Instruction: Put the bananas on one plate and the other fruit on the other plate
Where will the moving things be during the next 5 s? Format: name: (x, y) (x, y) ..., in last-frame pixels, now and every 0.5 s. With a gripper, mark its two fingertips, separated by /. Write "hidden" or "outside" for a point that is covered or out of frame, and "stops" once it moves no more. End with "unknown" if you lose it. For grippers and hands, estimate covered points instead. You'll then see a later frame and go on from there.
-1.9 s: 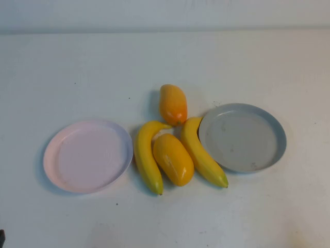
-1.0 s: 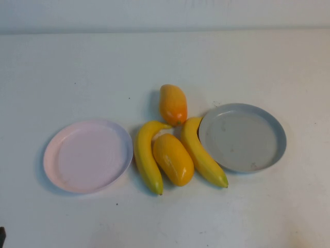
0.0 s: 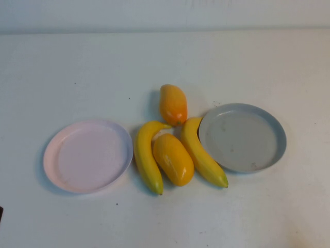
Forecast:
yellow mango: (173, 159) (173, 159) (173, 159) (173, 159) (173, 159) (174, 159) (174, 163) (173, 166) (176, 158) (156, 142) (97, 143)
robot's left gripper: outside (36, 204)/(37, 204) (63, 149)/(63, 149) (155, 152)/(155, 152) (180, 152)/(202, 158) (165, 150)/(200, 154) (161, 153)/(194, 159) (159, 159)/(191, 167) (162, 159)/(189, 168) (159, 119)/(187, 135) (80, 131)/(108, 142)

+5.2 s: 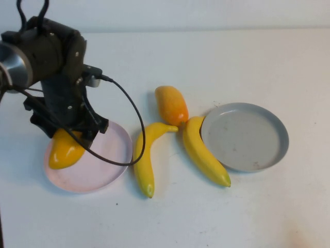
yellow mango: (69, 146) (70, 154) (75, 158) (81, 157) (89, 156) (91, 156) stops
robot's left gripper: (58, 135)/(87, 144) (56, 138)/(86, 147) (56, 138)/(88, 148) (85, 139)/(117, 147) (128, 94)/(161, 100) (142, 107)/(173, 109) (150, 108)/(180, 109) (149, 110)/(178, 114) (148, 113)/(177, 116) stops

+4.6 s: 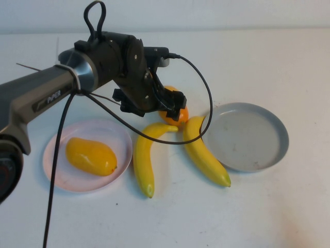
yellow mango: (91, 157) (91, 157) (91, 157) (91, 157) (91, 157) (91, 157) (91, 157) (91, 157) (91, 157) (90, 157) (86, 160)
orange-red mango: (172, 106) (172, 106) (172, 106) (172, 106) (172, 106) (172, 105) (168, 97) (160, 78) (144, 76) (120, 99) (114, 124)
robot's left gripper: (148, 113)/(177, 117) (148, 113)/(177, 117) (158, 104)/(188, 103) (160, 93)/(190, 91) (160, 97)/(188, 95) (162, 103)/(190, 101) (162, 106)/(185, 106) (152, 81)/(177, 87) (137, 58)/(164, 67) (102, 97)/(130, 108) (90, 128)/(119, 133)

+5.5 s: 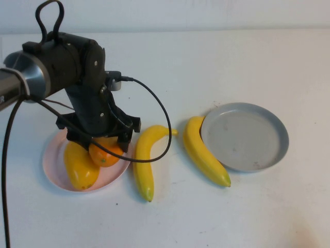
yellow mango: (81, 164) (77, 163) (73, 162) stops
robot's left gripper: (95, 146)/(124, 147) (87, 147)/(119, 151) (76, 113)/(109, 118) (45, 133)/(45, 133) (19, 190)/(19, 191) (22, 177)/(22, 177) (6, 186)/(6, 186) outside outside/(0, 240) stops

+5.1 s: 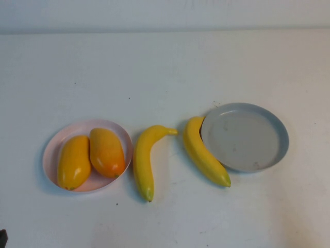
yellow banana: (204, 152) (204, 152) (204, 152) (204, 152) (203, 152) (201, 152) (197, 154) (196, 154) (192, 158) (189, 159) (210, 150)
grey plate: (245, 137) (245, 137) (245, 137) (245, 137) (245, 137) (244, 139) (242, 143) stops
robot's right gripper: outside outside (281, 155)/(281, 155) (198, 167)/(200, 166) (184, 155)/(201, 145) (190, 159)/(206, 151) (187, 163)/(203, 156) (181, 154)/(197, 147) (178, 163)/(194, 156) (177, 170)/(193, 164) (173, 129)/(186, 124)

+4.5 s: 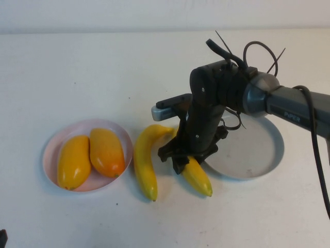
yellow banana: (147, 159) (147, 159) (147, 159) (147, 159) (147, 159) (147, 159) (147, 159) (150, 137) (189, 126) (217, 128) (222, 140)
yellow banana: (189, 159) (210, 150) (231, 142) (247, 137) (244, 142) stops
robot's right gripper: (177, 170)/(193, 164) (173, 129)/(186, 124) (235, 123)/(250, 121) (234, 146)/(250, 144) (207, 122)/(230, 120) (139, 174)/(164, 164) (134, 184)/(158, 175) (143, 168)/(158, 161) (194, 115)/(209, 112) (205, 147)/(221, 145) (198, 144)/(217, 142)

